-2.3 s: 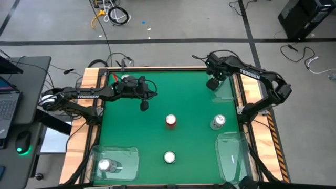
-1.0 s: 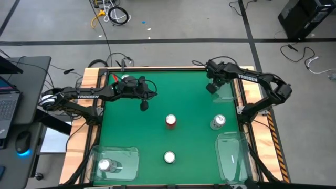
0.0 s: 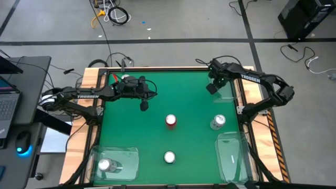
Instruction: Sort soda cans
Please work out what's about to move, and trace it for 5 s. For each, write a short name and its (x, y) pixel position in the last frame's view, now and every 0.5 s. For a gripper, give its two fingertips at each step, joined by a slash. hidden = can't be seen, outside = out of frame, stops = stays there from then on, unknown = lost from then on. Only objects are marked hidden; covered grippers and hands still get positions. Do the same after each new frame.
green soda can: (217, 82) (217, 82) (219, 80) (221, 82) (221, 83) (221, 83) (221, 81) (221, 80) (221, 80) (221, 79) (223, 77)
robot's right gripper: (217, 85)/(217, 85) (220, 82)/(220, 82) (225, 70)/(225, 70) (218, 76)/(218, 76) (213, 85)/(213, 85) (217, 84)/(217, 84) (227, 76)/(227, 76) (227, 68)/(227, 68) (227, 64)/(227, 64) (220, 67)/(220, 67) (224, 67)/(224, 67)

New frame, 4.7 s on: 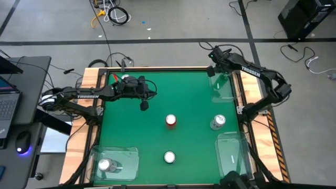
red soda can: (171, 122) (171, 122) (171, 122) (171, 122) (171, 122) (170, 122) (172, 121) (175, 119) (185, 120) (208, 134) (224, 154)
robot's right gripper: (221, 68)/(221, 68) (223, 63)/(223, 63) (206, 70)/(206, 70) (201, 94)/(201, 94) (178, 118)/(178, 116) (168, 125)/(170, 113) (167, 126)/(170, 113) (167, 126)/(169, 116) (185, 115)/(189, 106) (204, 138)/(207, 128) (225, 156)/(229, 146)

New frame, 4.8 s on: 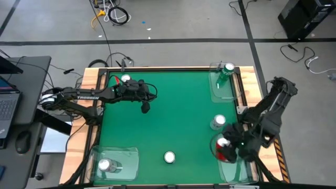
red soda can: (222, 149) (226, 161) (228, 167) (227, 167) (225, 167) (220, 162) stops
robot's left gripper: (157, 96)/(157, 97) (157, 98)/(157, 98) (158, 100)/(158, 100) (157, 101)/(157, 101) (157, 101)/(157, 101) (157, 101)/(157, 101) (157, 101)/(157, 101) (159, 103)/(159, 103) stops
robot's right gripper: (218, 150)/(222, 140) (228, 165)/(232, 155) (224, 173)/(228, 162) (227, 176)/(232, 164) (223, 173)/(227, 163) (218, 167)/(222, 157) (221, 173)/(226, 160) (224, 169)/(230, 155) (196, 162)/(198, 147) (170, 167)/(171, 151) (168, 166)/(168, 150)

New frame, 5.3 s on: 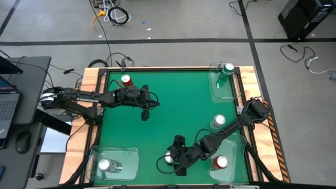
green soda can: (170, 157) (173, 147) (205, 92) (220, 83) (222, 86) (222, 88) (222, 89) (224, 87) (225, 85) stops
robot's right gripper: (168, 164)/(168, 150) (171, 152)/(171, 140) (201, 92)/(208, 83) (216, 78)/(226, 75) (221, 82)/(230, 81) (220, 82)/(231, 81) (217, 75)/(228, 73) (209, 87)/(215, 83) (217, 118)/(218, 116) (218, 126)/(223, 117) (218, 123)/(223, 114)

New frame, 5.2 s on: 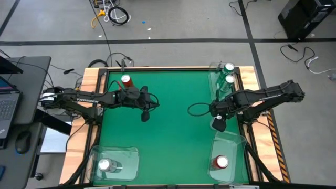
silver soda can: (217, 122) (216, 122) (208, 120) (179, 114) (166, 115) (161, 118) stops
robot's left gripper: (159, 105)/(159, 105) (159, 105)/(159, 105) (159, 105)/(159, 105) (153, 102)/(153, 102) (140, 102)/(140, 102) (139, 105)/(139, 105) (139, 105)/(139, 105) (144, 108)/(144, 108) (152, 111)/(152, 111) (156, 111)/(156, 113) (159, 110)/(160, 119)
robot's right gripper: (216, 124)/(221, 115) (217, 126)/(222, 116) (210, 123)/(213, 115) (180, 116)/(182, 107) (165, 120)/(165, 110) (160, 123)/(159, 112) (156, 122)/(156, 110) (169, 110)/(168, 97) (180, 107)/(180, 106) (186, 113)/(186, 113) (186, 118)/(186, 118)

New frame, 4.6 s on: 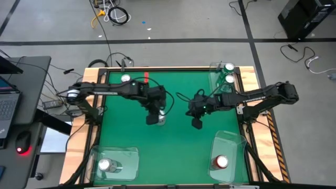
robot's left gripper: (159, 110)/(159, 115) (159, 109)/(161, 120) (160, 110)/(162, 120) (161, 110)/(162, 120) (161, 110)/(162, 120) (162, 110)/(163, 121) (162, 111)/(164, 121) (161, 113)/(163, 123) stops
robot's right gripper: (186, 115)/(186, 114) (186, 118)/(186, 118) (186, 118)/(186, 118) (186, 118)/(186, 118) (186, 118)/(186, 118) (186, 118)/(186, 118) (186, 119)/(186, 119) (186, 119)/(186, 119) (186, 119)/(186, 119) (186, 119)/(186, 119) (177, 124)/(177, 124)

